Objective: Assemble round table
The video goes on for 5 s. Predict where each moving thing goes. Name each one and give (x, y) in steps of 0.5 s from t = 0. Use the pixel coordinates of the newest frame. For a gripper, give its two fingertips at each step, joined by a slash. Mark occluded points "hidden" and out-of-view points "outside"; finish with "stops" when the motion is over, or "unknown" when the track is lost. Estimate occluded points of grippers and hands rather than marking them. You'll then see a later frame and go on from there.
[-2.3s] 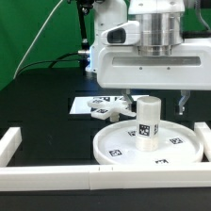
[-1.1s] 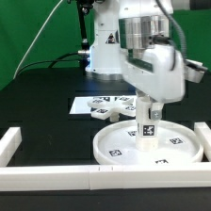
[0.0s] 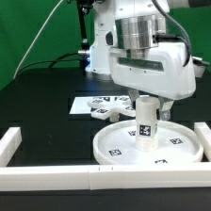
gripper: (139, 111)/(162, 118) (137, 110)/(173, 113) (139, 110)/(160, 113) (142, 109)/(155, 116) (147, 109)/(148, 116) (151, 109)/(144, 116) (154, 109)/(142, 117) (157, 96)/(146, 106) (157, 99)/(146, 110) (151, 87)/(147, 96) (147, 85)/(149, 93)

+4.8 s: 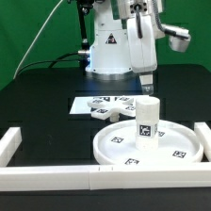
gripper: (148, 84)/(149, 92) (143, 81)/(157, 87) (136, 78)/(164, 78) (121, 83)/(155, 80) (114, 88)/(149, 85) (93, 92)/(124, 91) (94, 94)/(125, 92) (97, 97)/(126, 95) (102, 99)/(130, 98) (98, 101)/(126, 100) (98, 105)/(126, 104)

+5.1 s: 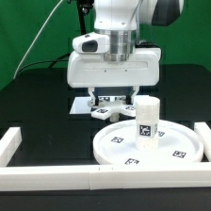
white cross-shaped table base: (114, 108) (114, 108) (112, 107) (130, 90) (138, 73) (138, 63) (140, 68) (144, 74) (150, 82) (148, 85) (152, 84)
gripper: (98, 105)/(126, 104) (98, 107)/(126, 106) (103, 107)/(121, 106) (122, 82)/(142, 80) (124, 79)/(144, 78) (123, 60)/(147, 58) (127, 68)/(152, 67) (130, 79)/(154, 78) (136, 81)/(160, 81) (134, 83)/(159, 83) (138, 82)/(163, 82)

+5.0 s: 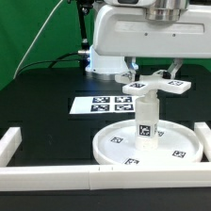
white cross-shaped table base: (152, 84) (149, 85) (149, 82) (149, 81) (149, 88) (148, 94) (148, 96) stops
gripper: (138, 82)/(163, 82) (134, 83)/(159, 84) (135, 76)/(160, 76) (134, 79)/(159, 79) (135, 84)/(159, 85) (135, 94)/(159, 94) (134, 93)/(160, 96) (140, 92)/(158, 98) (140, 91)/(157, 101) (140, 86)/(160, 96) (143, 77)/(166, 84)

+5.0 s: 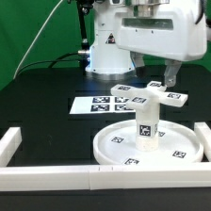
gripper: (143, 77)/(166, 84) (136, 79)/(173, 81) (135, 82)/(172, 80) (134, 83)/(167, 80) (128, 92)/(161, 89) (129, 97)/(162, 94) (134, 97)/(157, 95) (133, 95)/(158, 97) (138, 93)/(155, 97) (136, 92)/(158, 98) (132, 79)/(168, 79)

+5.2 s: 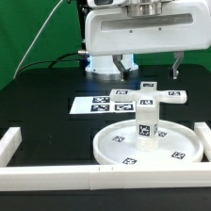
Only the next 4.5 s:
gripper: (130, 80)/(168, 78) (133, 84)/(168, 80) (134, 87)/(163, 81) (134, 92)/(164, 86) (137, 98)/(165, 93) (129, 99)/(157, 94) (133, 98)/(154, 95) (134, 96)/(159, 97) (137, 94)/(157, 98) (141, 93)/(154, 98)

